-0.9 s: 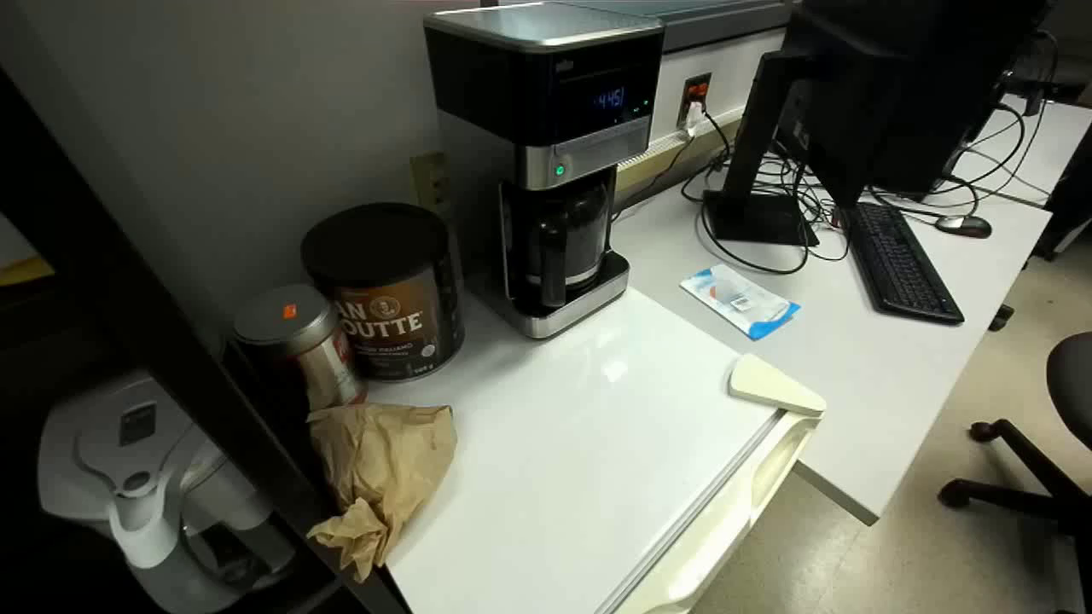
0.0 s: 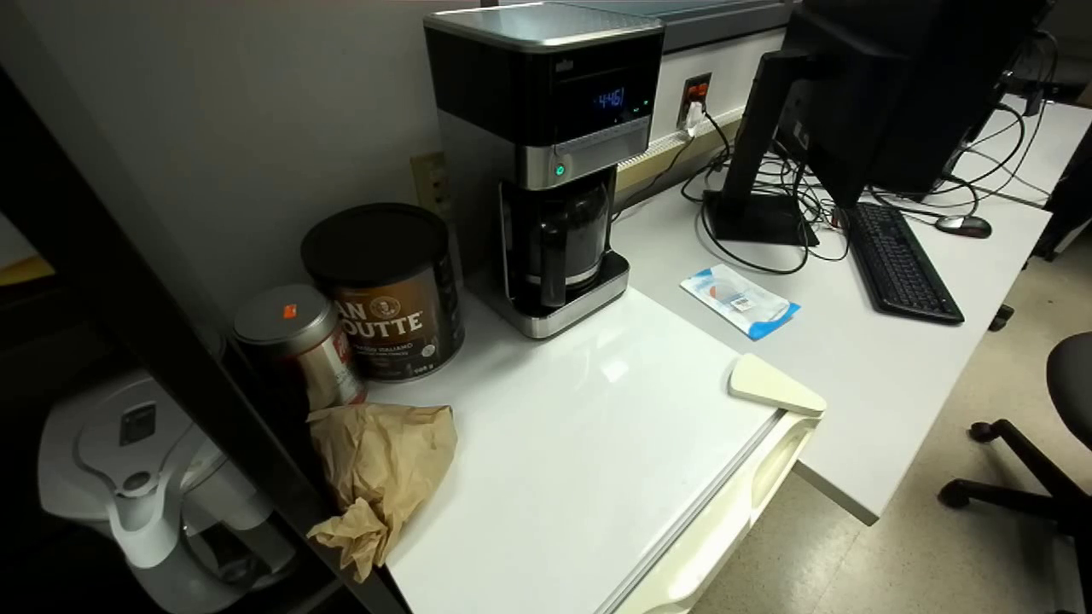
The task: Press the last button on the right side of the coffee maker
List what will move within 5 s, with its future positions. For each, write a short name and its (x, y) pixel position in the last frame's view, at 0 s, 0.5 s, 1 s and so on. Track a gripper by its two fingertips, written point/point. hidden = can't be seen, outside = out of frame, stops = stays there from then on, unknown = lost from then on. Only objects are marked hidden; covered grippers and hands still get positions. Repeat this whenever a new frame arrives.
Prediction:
gripper: outside outside outside outside outside (1061, 79)/(1065, 101) (967, 105)/(966, 109) (898, 116)/(897, 116) (842, 112)/(842, 113) (789, 111)/(788, 112) (738, 113)/(737, 114)

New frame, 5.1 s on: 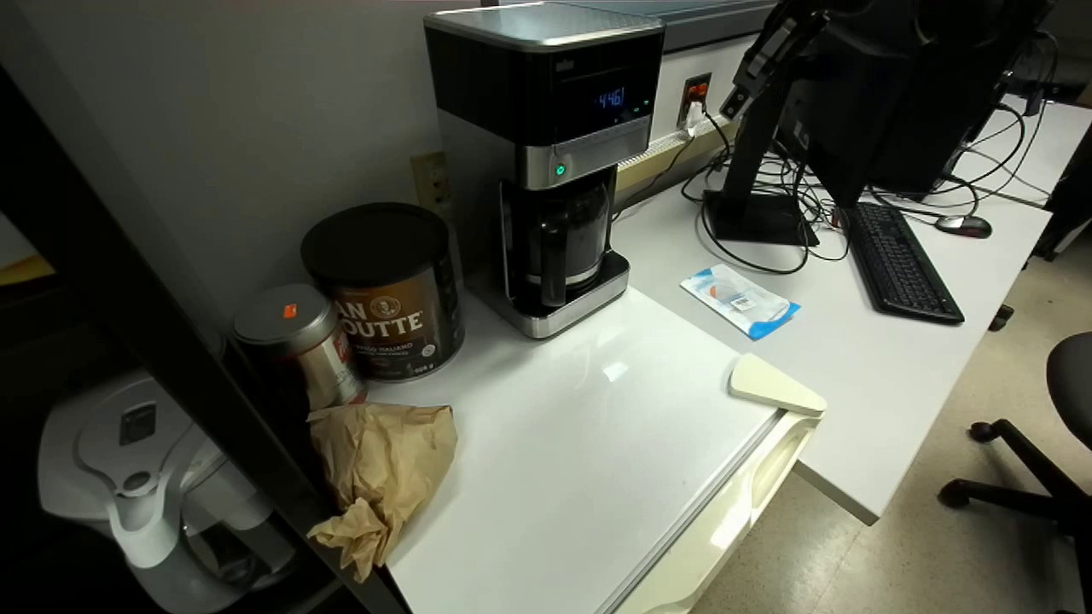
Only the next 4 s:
gripper: (728, 113)/(727, 113) (698, 119)/(698, 120) (675, 125)/(674, 126) (655, 131)/(654, 131) (646, 137)/(645, 138) (646, 137)/(645, 138) (649, 133)/(648, 134) (673, 126)/(672, 127) (718, 130)/(717, 130)

